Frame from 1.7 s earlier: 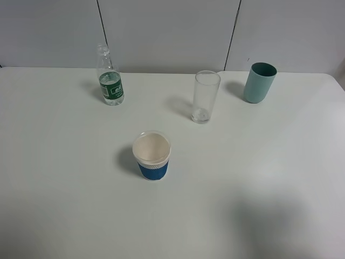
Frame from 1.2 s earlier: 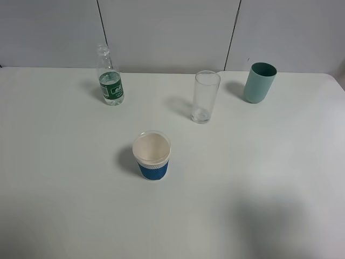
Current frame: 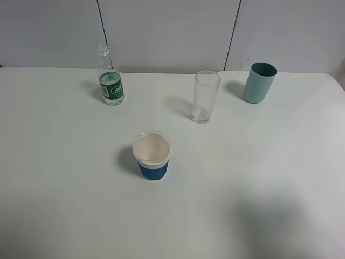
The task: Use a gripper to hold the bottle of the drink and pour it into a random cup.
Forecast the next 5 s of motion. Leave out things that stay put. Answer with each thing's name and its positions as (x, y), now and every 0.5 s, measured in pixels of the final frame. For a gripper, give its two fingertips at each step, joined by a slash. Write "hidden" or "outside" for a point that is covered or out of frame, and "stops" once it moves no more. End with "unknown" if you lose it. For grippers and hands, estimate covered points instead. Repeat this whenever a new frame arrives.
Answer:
black robot gripper: outside outside outside outside outside outside outside outside (66, 96)/(27, 84) (84, 103)/(47, 88) (97, 104)/(62, 88)

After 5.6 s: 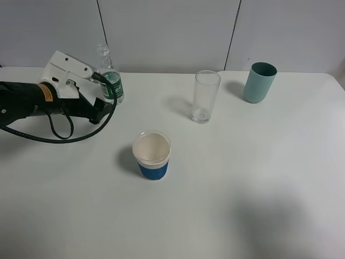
clear plastic bottle with green label: (110, 77) (110, 77) (110, 77) (110, 77) (111, 77) (114, 77) (109, 71) (103, 60) (107, 39) (137, 30) (136, 35)
black robot gripper: (112, 106)/(79, 88) (119, 101)/(88, 84) (125, 96)/(95, 81) (132, 91)/(101, 77) (133, 85)/(106, 74) (127, 81)/(109, 76) (122, 75)/(104, 70) (117, 64)/(97, 60) (123, 46)/(103, 38) (152, 39)/(131, 26) (151, 42)/(132, 28)

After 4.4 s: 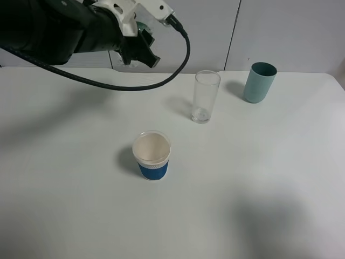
clear plastic bottle with green label: (137, 30) (136, 34) (135, 38) (148, 49) (153, 55) (157, 52) (168, 50) (168, 50) (168, 51) (167, 49) (166, 48)
black robot gripper: (152, 39)/(131, 26) (151, 42)/(132, 28) (150, 45)/(132, 30) (161, 57)/(146, 39) (163, 63)/(152, 43) (165, 62)/(155, 41) (172, 60)/(166, 37) (170, 61)/(166, 38) (168, 61)/(167, 38) (166, 60)/(166, 37) (164, 59)/(165, 36)

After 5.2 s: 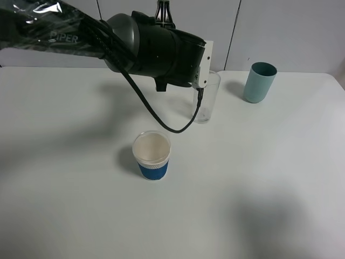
clear plastic bottle with green label: (166, 47) (166, 46) (166, 48) (166, 49) (166, 49) (166, 48) (166, 47) (166, 46) (166, 45) (166, 42) (166, 39)
black robot gripper: (164, 58)/(165, 35) (163, 57)/(166, 34) (163, 58)/(166, 35) (162, 59)/(166, 36) (162, 59)/(166, 36) (162, 58)/(166, 36) (162, 57)/(166, 34) (162, 57)/(167, 34) (162, 55)/(167, 32) (161, 52)/(168, 29) (161, 50)/(168, 27)

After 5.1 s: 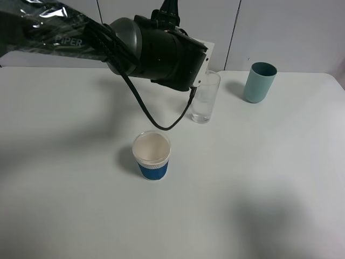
clear plastic bottle with green label: (166, 39) (166, 38) (166, 36) (164, 35) (164, 32) (165, 30) (167, 27) (169, 24) (171, 21) (174, 17) (178, 12)
black robot gripper: (161, 49)/(168, 26) (160, 48)/(168, 25) (160, 45)/(168, 23) (158, 44)/(167, 22) (158, 41)/(167, 20) (158, 39)/(167, 18) (160, 36)/(169, 15) (162, 33)/(172, 12) (163, 30)/(174, 9) (167, 26)/(178, 5) (171, 21)/(183, 1)

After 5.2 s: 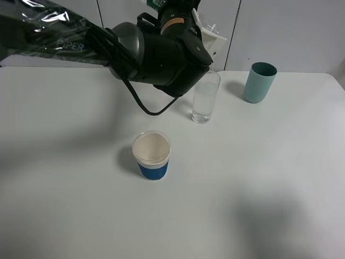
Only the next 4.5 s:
clear plastic bottle with green label: (180, 10) (182, 7) (182, 7) (194, 6) (212, 4) (241, 1) (234, 6) (189, 16) (149, 40) (119, 68)
black robot gripper: (172, 19)/(184, 0) (175, 16)/(187, 0) (175, 16)/(187, 0) (196, 18)/(192, 1) (225, 17)/(202, 2) (259, 4)/(230, 1) (254, 5)/(224, 0) (207, 17)/(179, 11) (165, 46)/(139, 39) (133, 73)/(111, 68)

